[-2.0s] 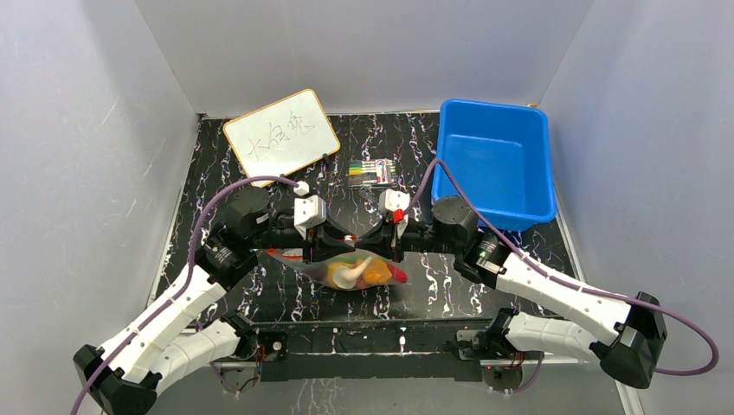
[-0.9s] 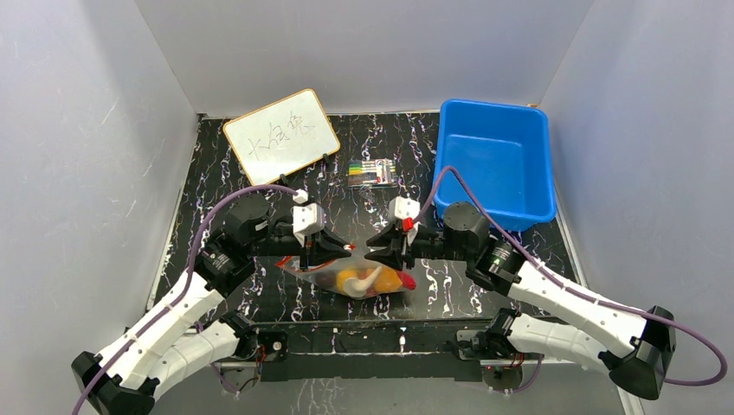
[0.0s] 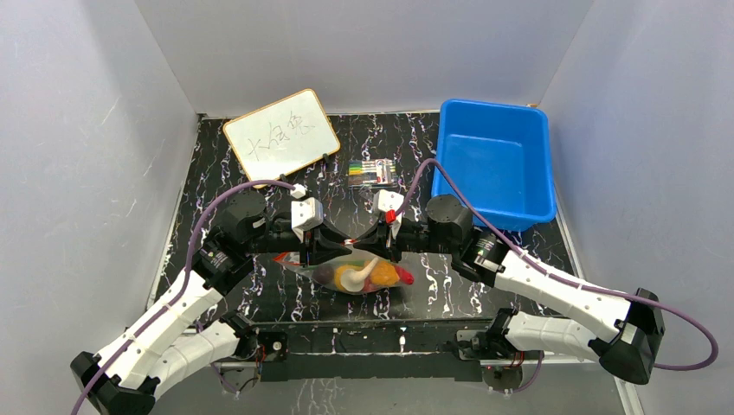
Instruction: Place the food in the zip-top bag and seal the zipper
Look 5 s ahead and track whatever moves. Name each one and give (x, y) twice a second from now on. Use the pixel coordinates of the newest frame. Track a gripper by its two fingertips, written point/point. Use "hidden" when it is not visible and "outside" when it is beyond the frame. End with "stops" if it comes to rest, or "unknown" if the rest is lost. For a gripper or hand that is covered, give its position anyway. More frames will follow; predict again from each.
robot's left gripper: (351, 243)/(352, 249) (352, 244)/(352, 244) (350, 242)/(350, 242) (350, 247)/(351, 248) (349, 242)/(349, 242) (347, 242)/(347, 242) (342, 248)/(342, 249) (343, 251)/(343, 251) (343, 248)/(343, 249) (337, 250)/(337, 250) (327, 257)/(327, 257)
robot's right gripper: (353, 245)/(353, 245) (353, 246)/(353, 246) (359, 247)/(359, 247) (351, 251)/(353, 242) (353, 244)/(353, 244) (360, 240)/(360, 240) (357, 248)/(359, 238) (348, 253)/(350, 244) (348, 246)/(348, 246) (361, 236)/(361, 236) (380, 227)/(380, 227)

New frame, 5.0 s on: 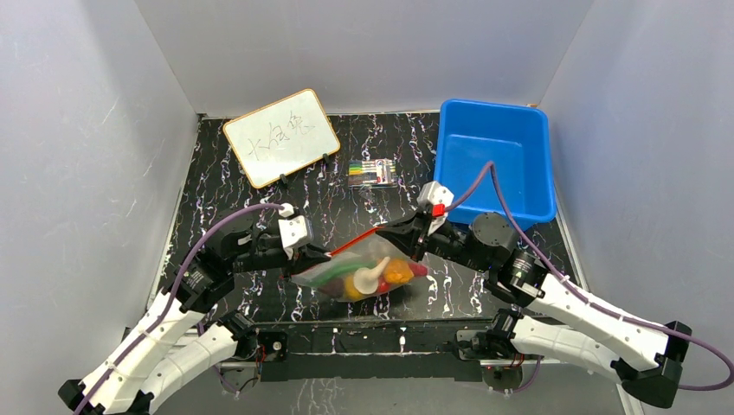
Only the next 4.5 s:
clear zip-top bag of toy food: (360, 267) (362, 265) (370, 261) (375, 258) (374, 264) (356, 257) (355, 245) (354, 239) stops
robot's left gripper: (330, 255)/(330, 255) (319, 259)/(319, 260) (313, 266)/(314, 266) (309, 261)/(309, 262) (308, 263)/(309, 264) (310, 236)/(310, 236) (309, 216)/(315, 217) (292, 203)/(326, 205) (271, 196)/(304, 194) unknown
robot's right gripper: (376, 229)/(376, 229) (384, 225)/(384, 225) (392, 219)/(392, 219) (419, 213)/(419, 213) (415, 223)/(415, 223) (390, 217)/(400, 208) (384, 211)/(415, 190) (398, 217)/(428, 207) (405, 207)/(433, 203) unknown

